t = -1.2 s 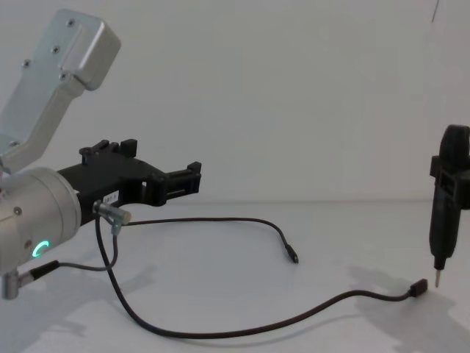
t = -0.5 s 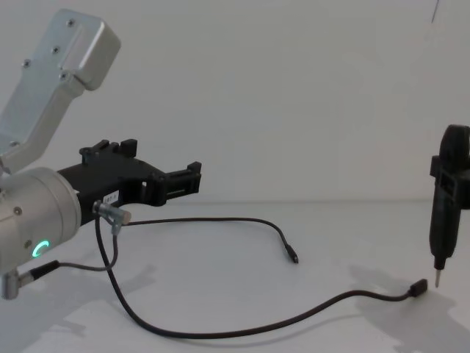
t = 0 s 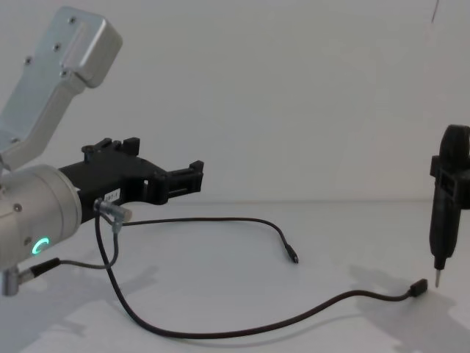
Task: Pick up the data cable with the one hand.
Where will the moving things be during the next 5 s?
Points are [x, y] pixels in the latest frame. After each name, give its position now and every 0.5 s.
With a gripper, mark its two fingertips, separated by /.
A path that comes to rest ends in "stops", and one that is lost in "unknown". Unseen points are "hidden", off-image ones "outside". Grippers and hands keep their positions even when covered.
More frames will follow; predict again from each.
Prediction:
black data cable: [239, 288] [239, 288] [239, 288] [239, 288] [239, 288] [239, 288] [239, 288] [238, 286] [235, 282] [233, 278] [229, 264]
black tester screwdriver: [448, 197] [448, 197] [448, 197] [448, 197] [448, 197] [448, 197] [448, 197] [448, 197] [447, 183] [446, 165] [444, 134]
left gripper: [199, 176]/[133, 147] [236, 185]/[174, 156] [274, 194]/[216, 166] [309, 221]/[256, 193] [340, 264]/[290, 237] [362, 286]/[317, 260] [364, 296]/[332, 274] [351, 293]/[341, 284] [344, 286]/[340, 279] [339, 278]/[336, 271] [332, 251]/[328, 244]
right gripper: [443, 182]/[436, 166] [443, 182]/[436, 166] [443, 182]/[436, 166] [443, 182]/[436, 166] [443, 182]/[436, 166] [443, 182]/[436, 166] [443, 182]/[436, 166] [443, 182]/[436, 166] [442, 167]/[435, 153] [442, 150]/[434, 136] [439, 118]/[432, 105]

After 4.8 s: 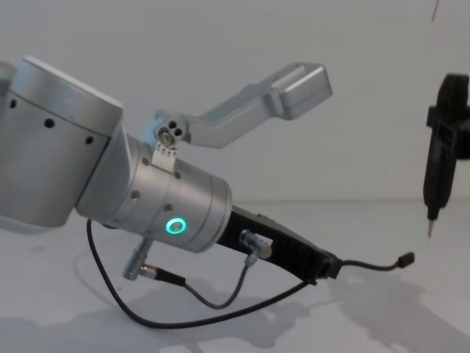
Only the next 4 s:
black data cable: [231, 273] [226, 251] [226, 233] [227, 226] stops
black tester screwdriver: [444, 146] [444, 117] [448, 98] [451, 64] [454, 51] [459, 42] [450, 48] [443, 52] [442, 51]
left gripper: [336, 268]/[333, 261] [325, 224]/[321, 218] [318, 194]/[315, 187] [316, 182]/[312, 175] stops
right gripper: [440, 130]/[432, 117] [438, 101]/[431, 88] [441, 83]/[434, 70] [446, 47]/[438, 33] [451, 34]/[444, 19] [457, 24]/[450, 10] [449, 27]/[442, 13] [443, 27]/[435, 15] [442, 26]/[434, 15]

